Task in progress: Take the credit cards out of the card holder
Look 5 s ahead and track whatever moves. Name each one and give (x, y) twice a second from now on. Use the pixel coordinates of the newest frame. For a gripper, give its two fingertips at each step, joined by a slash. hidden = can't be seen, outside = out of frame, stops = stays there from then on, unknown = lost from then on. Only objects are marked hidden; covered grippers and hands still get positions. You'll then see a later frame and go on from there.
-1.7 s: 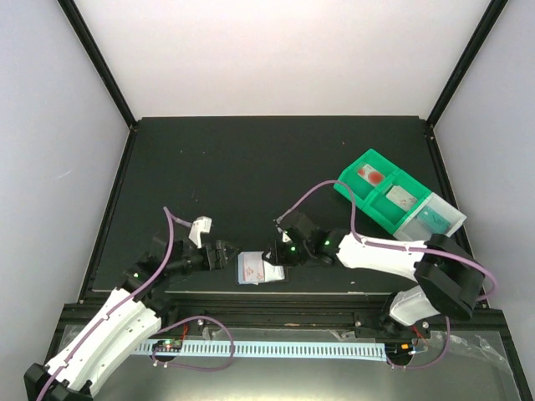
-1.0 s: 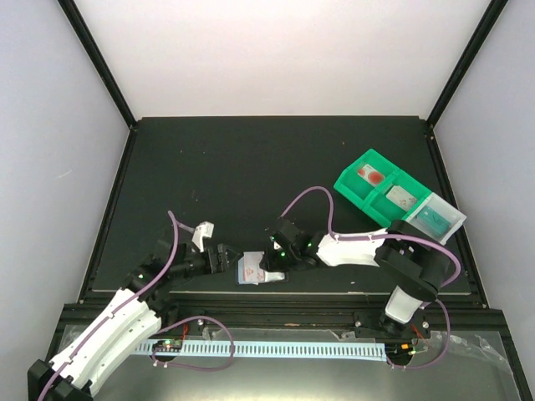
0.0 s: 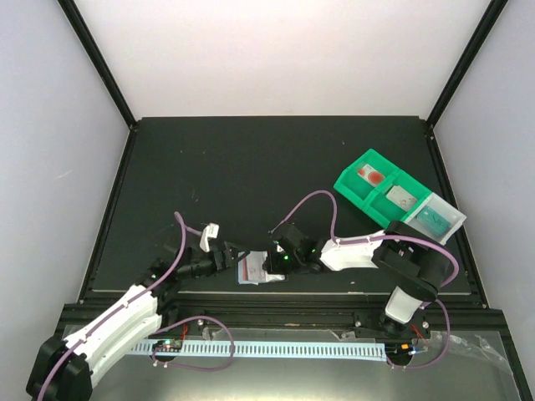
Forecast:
white patterned credit card: (257, 267) (257, 267) (257, 267) (258, 266) (264, 265) (272, 265) stops
left gripper: (250, 250)/(250, 252) (252, 251)/(252, 253) (255, 254)/(255, 256) (260, 257)/(260, 259) (265, 258)/(265, 260) (270, 259)/(270, 261) (268, 260)/(268, 262) (264, 261)/(264, 264) (265, 262)/(265, 265) stops
right gripper: (262, 266)/(263, 268) (262, 266)/(263, 268) (262, 266)/(263, 268) (267, 264)/(267, 266) (275, 262)/(276, 265) (285, 260)/(286, 263) (283, 259)/(283, 261) (277, 259)/(277, 261) (278, 263)/(278, 266) stops

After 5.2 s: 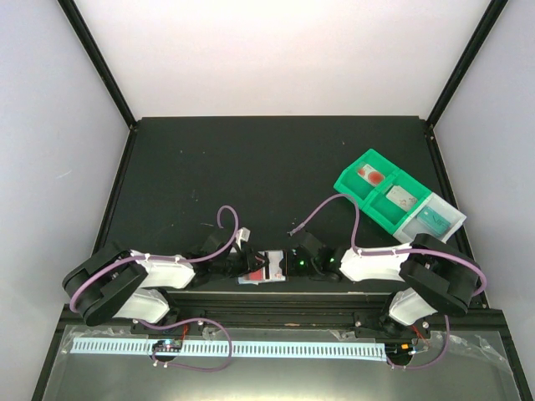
white patterned credit card: (274, 266) (273, 265) (271, 266) (272, 267) (272, 267) (271, 267) (271, 267) (264, 265) (254, 256) (248, 249) (248, 250)
left gripper: (267, 261)/(267, 264) (265, 261)/(265, 264) (263, 265)/(263, 267) (263, 265)/(263, 267) (265, 263)/(265, 266) (267, 264)/(266, 267) (264, 267)/(264, 270) (258, 265)/(258, 268) (249, 257)/(249, 259) (243, 250)/(243, 253) (243, 251)/(243, 253)
right gripper: (279, 263)/(279, 266) (279, 263)/(279, 266) (279, 263)/(279, 266) (282, 265)/(282, 267) (277, 262)/(277, 265) (278, 266)/(278, 268) (278, 266)/(278, 268) (277, 264)/(277, 266) (277, 252)/(276, 255) (275, 253)/(272, 262) (273, 253)/(270, 264)

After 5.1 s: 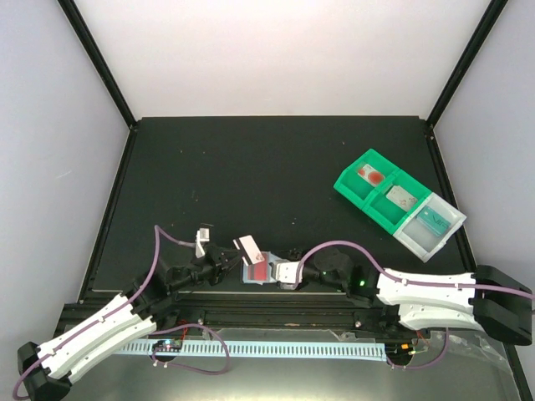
white patterned credit card: (248, 251) (256, 246) (265, 238) (273, 230) (325, 191) (375, 183) (399, 189) (400, 195) stops
left gripper: (243, 251)/(243, 254) (242, 246)/(243, 250) (237, 237)/(238, 241) (232, 229)/(234, 232) (230, 234)/(231, 238) (228, 237)/(229, 241) (226, 239)/(227, 242) stops
right gripper: (273, 253)/(269, 264) (267, 250)/(268, 254) (275, 243)/(275, 247) (283, 237)/(283, 240) (330, 198)/(329, 200) (379, 188)/(376, 189) (403, 185)/(400, 187) (399, 185)/(397, 188) (395, 189)/(392, 191) (390, 193)/(388, 196) (389, 194)/(387, 197)

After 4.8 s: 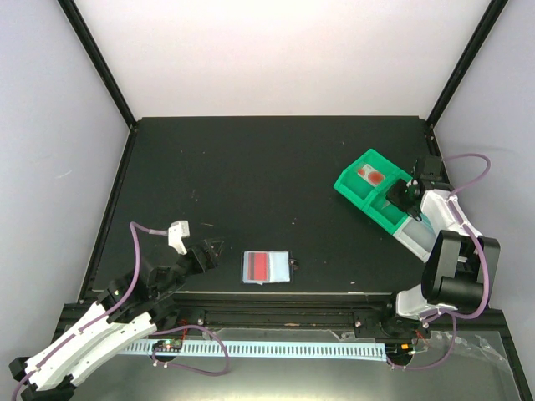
left gripper: (223, 237)/(224, 241) (223, 237)/(224, 241) (223, 237)/(224, 241) (223, 237)/(224, 241) (225, 239)/(226, 242) (227, 241)/(227, 244) (227, 241)/(228, 244) (228, 242)/(229, 245) (230, 244)/(230, 248) (236, 249)/(237, 252) (243, 254)/(243, 257)
right gripper: (390, 194)/(387, 196) (389, 195)/(386, 197) (396, 185)/(388, 197) (403, 177)/(393, 190) (403, 178)/(392, 190) (399, 182)/(390, 192) (399, 184)/(392, 194) (404, 182)/(396, 192) (407, 179)/(400, 189) stops

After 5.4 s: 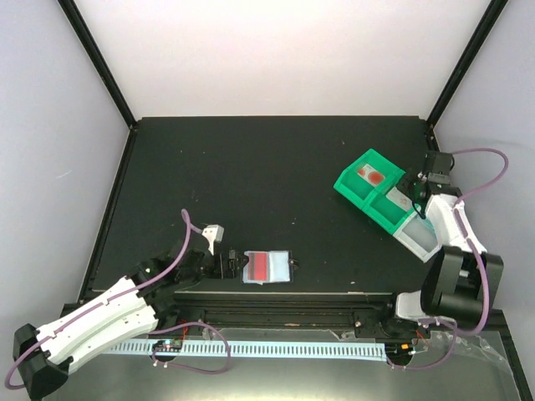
left gripper: (248, 258)/(248, 261) (261, 260)/(261, 261) (266, 266)/(266, 269) (266, 268)/(266, 270) (262, 266)/(262, 268) (256, 263)/(256, 265) (260, 264)/(260, 266) (264, 265)/(264, 267) (266, 265)/(266, 268) stops
right gripper: (405, 175)/(396, 186) (357, 195)/(355, 204) (308, 239)/(307, 245) (283, 250)/(282, 254) (268, 258)/(268, 261) (263, 263)/(263, 266) (265, 264)/(265, 267) (267, 266)/(267, 268) stops

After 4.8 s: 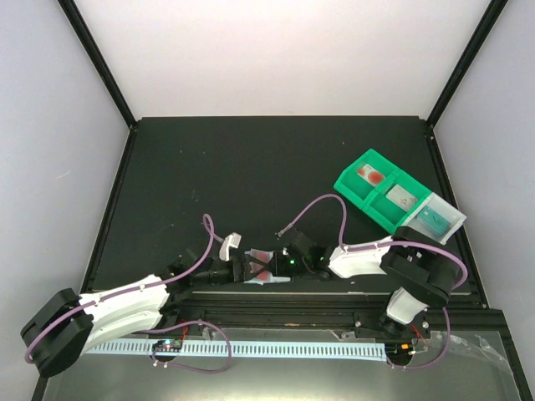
left gripper: (268, 265)/(268, 267) (272, 264)/(272, 267) (278, 265)/(278, 268) (281, 266)/(281, 269) (278, 265)/(278, 269) (273, 265)/(273, 268) (273, 269)/(273, 272) (274, 269)/(274, 272) (274, 269)/(274, 272) (273, 270)/(273, 272) (270, 271)/(270, 273)
right gripper: (267, 265)/(267, 267) (273, 261)/(273, 264) (285, 254)/(285, 257) (288, 252)/(289, 255) (285, 255)/(285, 258) (280, 258)/(280, 261) (281, 262)/(281, 264) stops

